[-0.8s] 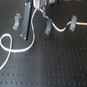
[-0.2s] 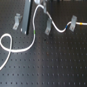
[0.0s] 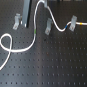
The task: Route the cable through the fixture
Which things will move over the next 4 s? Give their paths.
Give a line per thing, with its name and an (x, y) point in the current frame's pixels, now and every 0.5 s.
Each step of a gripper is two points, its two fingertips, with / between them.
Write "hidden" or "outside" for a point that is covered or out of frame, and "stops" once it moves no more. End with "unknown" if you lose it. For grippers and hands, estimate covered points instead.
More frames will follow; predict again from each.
white cable with colored bands: (35, 33) (35, 32) (36, 34) (36, 35) (36, 35) (35, 35) (34, 35) stops
robot gripper: (46, 7)/(47, 7) (46, 4)/(47, 3) (49, 12)/(51, 11) (52, 16)/(53, 15) (48, 16)/(50, 15) (46, 17)/(47, 16) (45, 18)/(46, 17) (44, 19)/(46, 18) (44, 19)/(45, 18)

